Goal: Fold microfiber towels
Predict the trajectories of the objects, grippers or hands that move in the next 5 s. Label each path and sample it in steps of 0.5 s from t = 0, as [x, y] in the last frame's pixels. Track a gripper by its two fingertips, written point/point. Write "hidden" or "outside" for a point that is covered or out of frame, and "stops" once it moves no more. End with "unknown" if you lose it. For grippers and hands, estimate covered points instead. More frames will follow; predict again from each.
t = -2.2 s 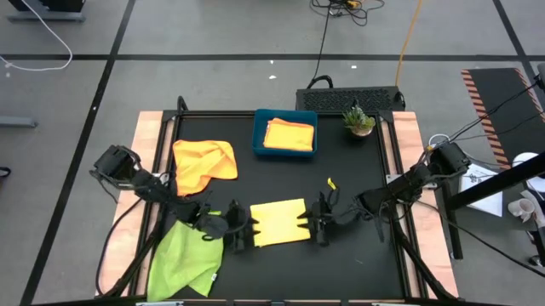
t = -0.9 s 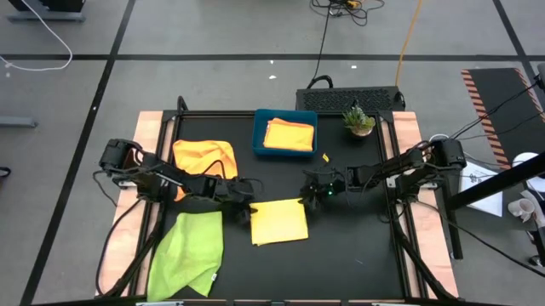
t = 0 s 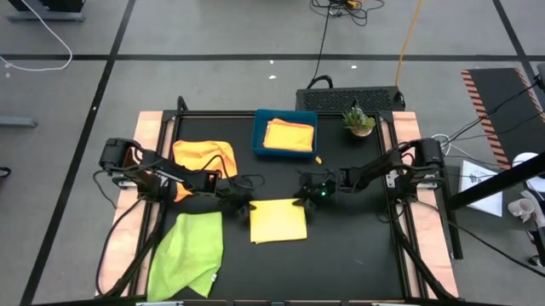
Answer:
yellow microfiber towel: [278, 221] [279, 221] [287, 173] [289, 152] [287, 147] [285, 140] [285, 135] stops
left gripper: [252, 204]/[257, 208] [258, 202]/[261, 205] [266, 161]/[267, 164] [268, 139]/[268, 142] [266, 131]/[266, 133] [265, 122]/[265, 124] [266, 117]/[265, 120] [269, 119]/[268, 121] [268, 120]/[264, 126] [259, 113]/[256, 123] [250, 138]/[248, 148]
right gripper: [295, 200]/[291, 204] [301, 202]/[299, 206] [310, 164]/[309, 167] [312, 145]/[312, 147] [311, 137]/[311, 139] [309, 128]/[309, 130] [309, 122]/[308, 125] [310, 122]/[310, 124] [316, 120]/[315, 128] [318, 124]/[317, 135] [311, 161]/[312, 171]

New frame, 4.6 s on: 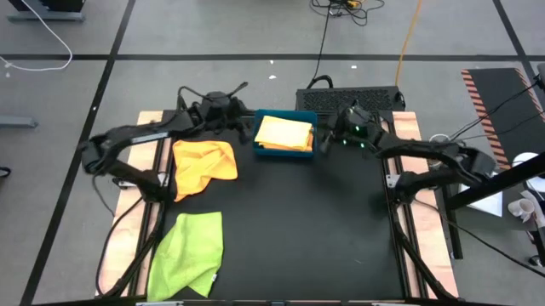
orange microfiber towel: [202, 165] [202, 165] [202, 165] [202, 165] [202, 165] [202, 165] [209, 169] [227, 180] [246, 190] [249, 199] [248, 207]
left gripper: [257, 110]/[255, 122] [248, 145]/[246, 154] [241, 168]/[239, 177] [236, 174]/[234, 183] [234, 173]/[233, 182] [234, 174]/[233, 179] [238, 182]/[238, 185] [251, 200]/[250, 203] [263, 218]/[262, 221] [254, 232]/[253, 235] [240, 246]/[238, 248]
right gripper: [318, 125]/[317, 136] [310, 171]/[310, 180] [304, 200]/[305, 208] [301, 201]/[302, 209] [300, 199]/[300, 207] [299, 198]/[300, 207] [298, 200]/[299, 208] [296, 204]/[297, 212] [293, 207]/[295, 216] [286, 210]/[289, 216] [278, 212]/[283, 215]

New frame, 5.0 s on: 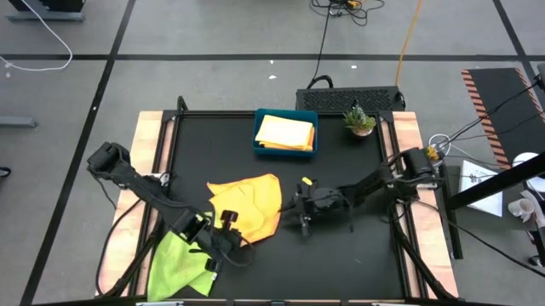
orange microfiber towel: [248, 207] [247, 210] [246, 212] [250, 222] [262, 229] stops
left gripper: [240, 246]/[238, 248] [237, 251]/[235, 253] [234, 257]/[232, 258] [228, 253]/[227, 256] [227, 249]/[225, 252] stops
right gripper: [278, 212]/[283, 215] [278, 201]/[281, 207] [278, 191]/[278, 199] [284, 223]/[284, 225] [301, 224]/[302, 227] [304, 224]/[307, 230] [299, 228]/[305, 234] [301, 230]/[305, 235] [303, 227]/[306, 231] stops

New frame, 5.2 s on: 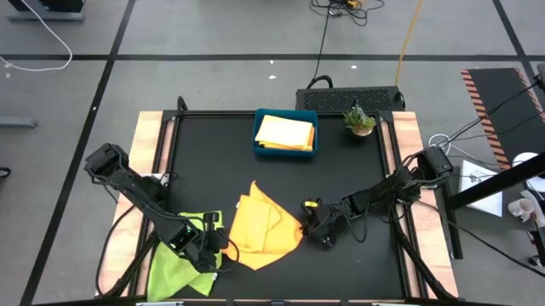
orange microfiber towel: [261, 229] [266, 216] [270, 202] [278, 183] [285, 169] [284, 190] [282, 216] [282, 216] [282, 211] stops
left gripper: [224, 248]/[222, 251] [222, 220]/[221, 222] [221, 191]/[220, 194] [220, 165]/[220, 167] [225, 160]/[225, 162] [229, 198]/[229, 201] [230, 237]/[230, 240] [231, 224]/[230, 226] [231, 199]/[230, 201] [235, 196]/[234, 205] [247, 201]/[248, 211]
right gripper: [300, 228]/[301, 230] [314, 208]/[316, 211] [329, 189]/[330, 191] [342, 166]/[342, 169] [344, 160]/[344, 163] [338, 196]/[338, 198] [339, 226]/[340, 229] [338, 215]/[338, 218] [335, 195]/[335, 197] [331, 195]/[331, 199] [327, 199]/[328, 205]

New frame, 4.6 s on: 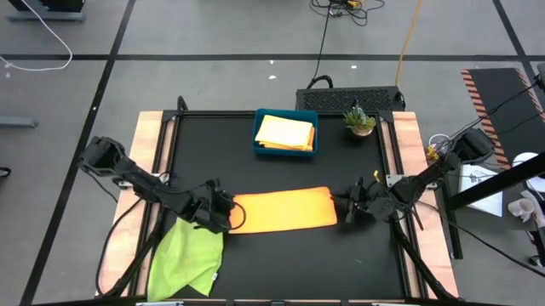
left gripper: [236, 196]/[235, 206] [250, 203]/[251, 213] [258, 204]/[260, 214] [259, 196]/[261, 205] [260, 193]/[262, 202] [254, 203]/[256, 212] [241, 213]/[244, 222] [235, 218]/[239, 225] [238, 223]/[243, 230] [240, 229]/[246, 235] [242, 232]/[249, 237]
right gripper: [330, 195]/[330, 200] [327, 200]/[327, 207] [321, 202]/[322, 210] [316, 202]/[316, 210] [315, 209]/[315, 216] [308, 222]/[309, 229] [305, 232]/[307, 240] [310, 230]/[311, 238] [309, 231]/[310, 238] [308, 231]/[310, 238] [302, 234]/[304, 242]

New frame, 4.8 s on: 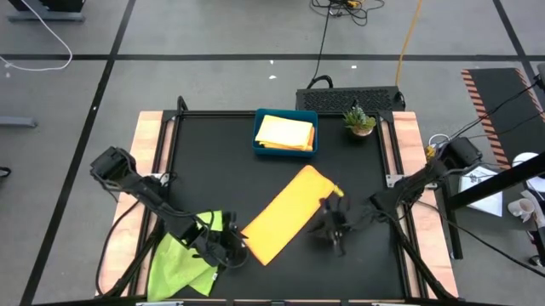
orange microfiber towel: [287, 214] [287, 214] [287, 214] [287, 214] [288, 213] [294, 207] [295, 206] stops
left gripper: [242, 232]/[249, 238] [242, 231]/[248, 236] [241, 230]/[248, 235] [241, 230]/[248, 234] [242, 230]/[249, 234] [248, 235]/[249, 240] [253, 234]/[252, 242] [258, 232]/[257, 242] [263, 228]/[263, 238] [265, 222]/[266, 232] [267, 218]/[265, 226]
right gripper: [307, 231]/[310, 238] [293, 239]/[296, 247] [278, 248]/[282, 256] [269, 252]/[273, 260] [269, 251]/[272, 255] [281, 235]/[282, 238] [283, 231]/[284, 234] [285, 228]/[287, 232] [288, 225]/[290, 236] [287, 227]/[292, 242] [282, 232]/[287, 248]

